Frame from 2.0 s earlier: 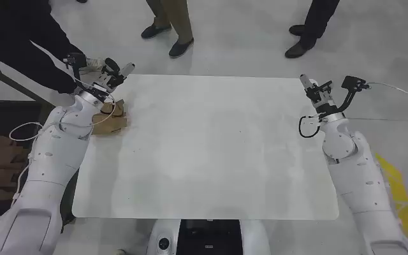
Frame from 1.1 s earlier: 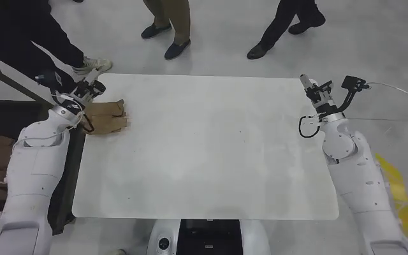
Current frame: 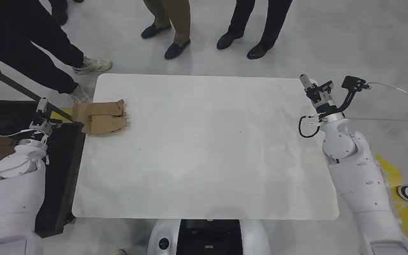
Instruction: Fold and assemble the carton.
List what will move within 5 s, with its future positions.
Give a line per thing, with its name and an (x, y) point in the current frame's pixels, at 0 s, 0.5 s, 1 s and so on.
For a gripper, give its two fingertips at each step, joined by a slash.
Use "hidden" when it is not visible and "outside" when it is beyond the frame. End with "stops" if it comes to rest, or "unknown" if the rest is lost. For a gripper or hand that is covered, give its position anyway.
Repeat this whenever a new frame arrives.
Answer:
brown cardboard carton: (102, 117) (102, 117) (103, 117) (112, 107) (122, 97) (147, 96) (171, 105) (183, 112) (185, 114) (187, 117) (191, 120)
robot's left gripper: (55, 120)/(44, 98) (76, 124)/(73, 102) (82, 119)/(80, 105) (76, 100)/(76, 100) (89, 76)/(89, 75) (128, 69)/(127, 69) (166, 77)/(166, 77) (175, 81)/(175, 81) (175, 81)/(175, 81) (182, 86)/(182, 86) (192, 88)/(192, 88)
robot's right gripper: (300, 76)/(321, 81) (300, 76)/(321, 81) (300, 76)/(321, 81) (300, 76)/(321, 81) (300, 76)/(321, 81) (300, 76)/(321, 81) (300, 76)/(321, 81) (300, 76)/(321, 81) (300, 76)/(320, 81) (271, 98)/(276, 98) (245, 121)/(245, 115)

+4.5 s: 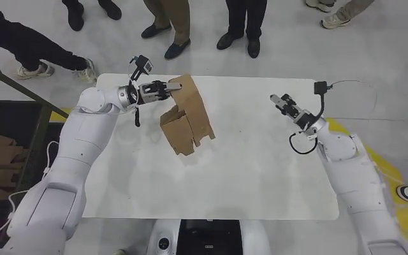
brown cardboard carton: (187, 117) (191, 120) (196, 124) (199, 127) (201, 129) (201, 128) (210, 113) (218, 98) (223, 85) (217, 86) (206, 104)
robot's left gripper: (182, 86)/(182, 86) (192, 88)/(192, 88) (193, 89)/(193, 89) (203, 97)/(203, 97) (204, 97)/(204, 97) (203, 97)/(202, 92) (190, 86)/(178, 72) (202, 94)/(195, 82) (204, 93)/(201, 85) (197, 84)/(197, 84) (188, 102)/(188, 102)
robot's right gripper: (271, 98)/(276, 98) (245, 121)/(245, 115) (240, 125)/(239, 118) (220, 137)/(217, 128) (213, 136)/(212, 133) (214, 134)/(214, 134) (233, 102)/(233, 102) (227, 98)/(227, 98) (228, 96)/(228, 96) (232, 95)/(228, 98) (235, 108)/(225, 111)

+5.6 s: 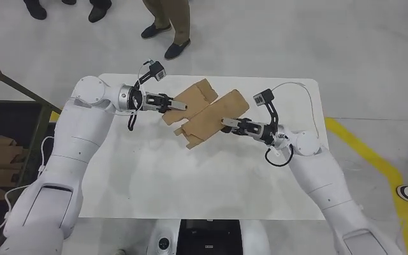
brown cardboard carton: (206, 113) (221, 93) (224, 90) (221, 93) (218, 94) (207, 95) (201, 111) (202, 117) (203, 116) (205, 114) (207, 114)
robot's left gripper: (188, 108)/(188, 108) (184, 95)/(177, 88) (189, 88)/(177, 76) (193, 87)/(186, 77) (197, 82)/(197, 81) (187, 77)/(187, 77) (183, 94)/(183, 94) (188, 99)/(188, 98) (189, 98)/(189, 98) (189, 98)/(189, 98) (183, 98)/(172, 87)
robot's right gripper: (222, 121)/(220, 121) (233, 105)/(233, 105) (230, 105)/(230, 105) (228, 108)/(228, 108) (227, 110)/(227, 110) (244, 102)/(235, 107) (238, 126)/(224, 130) (230, 129)/(221, 132) (223, 129)/(219, 130) (220, 128)/(220, 128) (224, 126)/(224, 126)

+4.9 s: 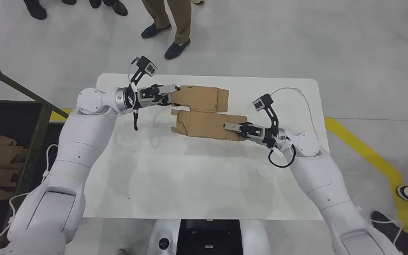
brown cardboard carton: (207, 113) (208, 116) (207, 117) (205, 118) (204, 119) (205, 117) (201, 113) (201, 117) (205, 122) (211, 126) (213, 126)
robot's left gripper: (184, 97)/(175, 88) (182, 100)/(168, 88) (183, 100)/(169, 88) (185, 102)/(174, 90) (185, 101)/(179, 93) (187, 99)/(187, 99) (186, 97)/(186, 97) (189, 103)/(189, 103) (194, 108)/(194, 108) (197, 111)/(197, 111) (199, 111)/(199, 111)
robot's right gripper: (223, 126)/(223, 126) (224, 126)/(224, 126) (223, 128)/(223, 128) (219, 130)/(219, 130) (220, 130)/(220, 130) (220, 130)/(220, 130) (237, 118)/(233, 121) (240, 126)/(225, 126) (231, 119)/(221, 121) (225, 117)/(218, 120) (220, 117)/(216, 119)

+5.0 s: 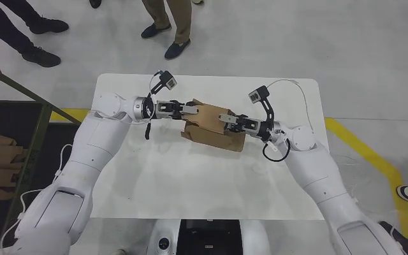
brown cardboard carton: (213, 126) (216, 126) (216, 126) (215, 127) (214, 127) (215, 128) (216, 128) (214, 128) (216, 122) (220, 114) (223, 109)
robot's left gripper: (199, 111)/(199, 111) (199, 111)/(199, 111) (197, 113)/(188, 103) (201, 116)/(185, 105) (207, 118)/(195, 108) (201, 114)/(185, 102) (195, 112)/(181, 100) (198, 111)/(187, 100) (197, 112)/(186, 103) (199, 118)/(188, 109) (202, 119)/(192, 110)
robot's right gripper: (220, 117)/(216, 119) (217, 119)/(217, 119) (218, 119)/(218, 119) (216, 120)/(216, 120) (211, 122)/(211, 122) (217, 118)/(217, 118) (215, 124)/(215, 124) (208, 129)/(208, 129) (218, 116)/(218, 116) (221, 108)/(221, 108) (219, 106)/(219, 106)

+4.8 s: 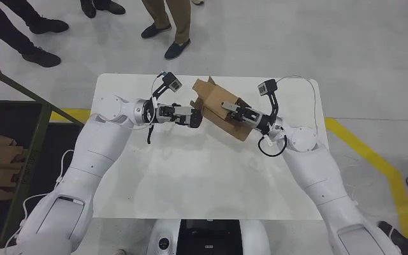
brown cardboard carton: (222, 108) (224, 109) (224, 111) (220, 115) (214, 119) (212, 120) (212, 121) (213, 122) (218, 116) (224, 109) (215, 118)
robot's left gripper: (202, 120)/(192, 111) (202, 118)/(191, 109) (188, 108)/(172, 96) (189, 112)/(176, 100) (192, 115)/(177, 103) (194, 120)/(179, 109) (197, 121)/(183, 111) (196, 118)/(182, 108) stops
robot's right gripper: (222, 103)/(222, 103) (216, 109)/(216, 109) (226, 107)/(226, 107) (221, 114)/(221, 114) (213, 119)/(213, 119) (213, 119)/(213, 119) (212, 120)/(212, 120) (212, 123)/(212, 123) (217, 117)/(217, 117) (228, 102)/(228, 102) (213, 121)/(213, 121)

